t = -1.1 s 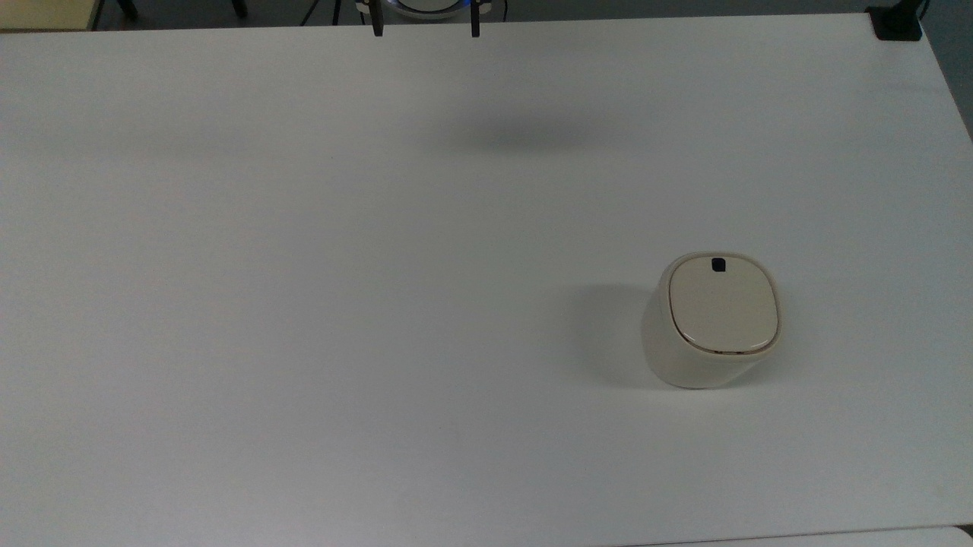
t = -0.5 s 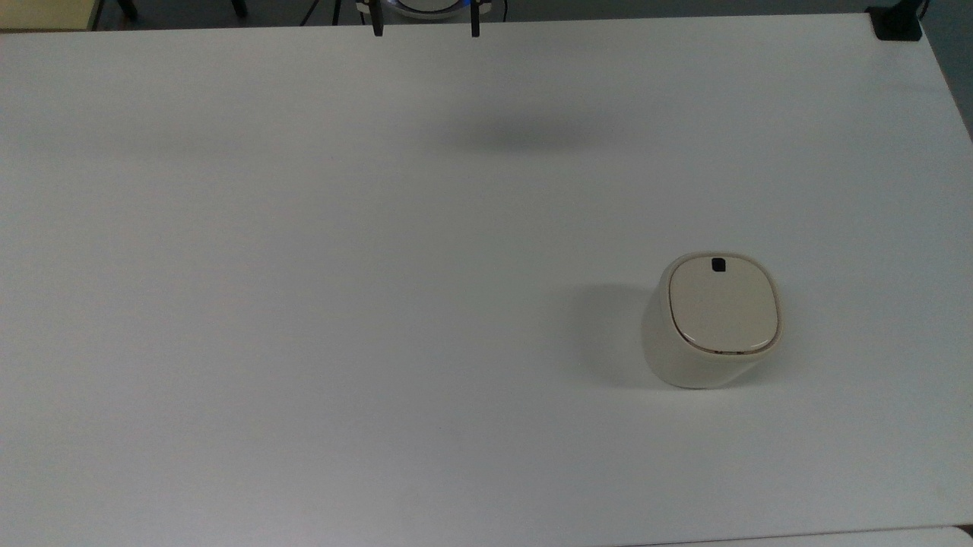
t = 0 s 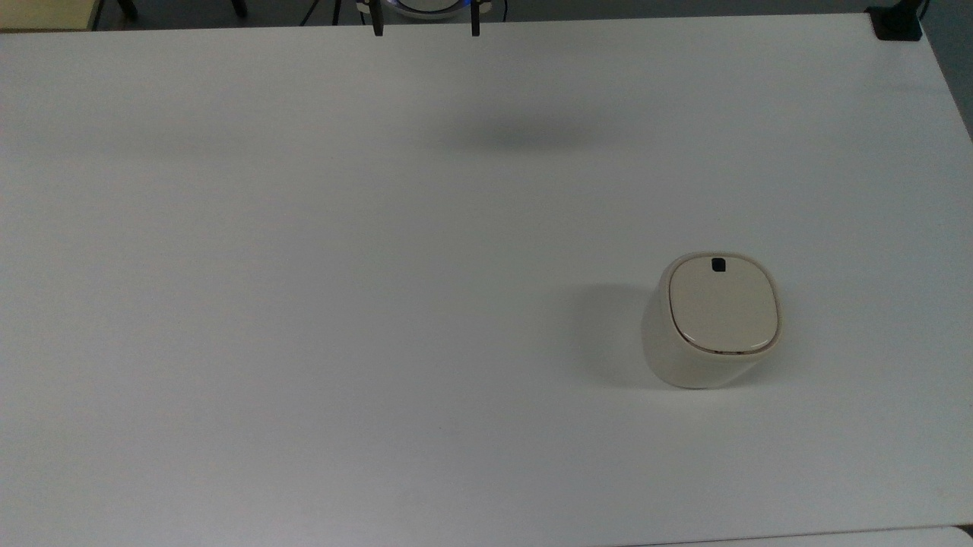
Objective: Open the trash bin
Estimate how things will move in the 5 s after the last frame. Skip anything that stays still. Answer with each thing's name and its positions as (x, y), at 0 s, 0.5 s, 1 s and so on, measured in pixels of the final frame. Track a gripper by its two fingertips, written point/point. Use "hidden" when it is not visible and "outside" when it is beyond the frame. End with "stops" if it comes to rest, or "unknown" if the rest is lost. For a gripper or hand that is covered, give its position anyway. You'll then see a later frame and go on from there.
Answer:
gripper: (383, 27)/(471, 28) (388, 38)/(473, 29) (475, 84)/(505, 80) (589, 164)/(589, 164) (674, 233)/(675, 233) (714, 263)/(715, 263) (727, 271)/(728, 271) (734, 271)/(735, 271) (702, 229)/(706, 230) (578, 90)/(646, 108) outside

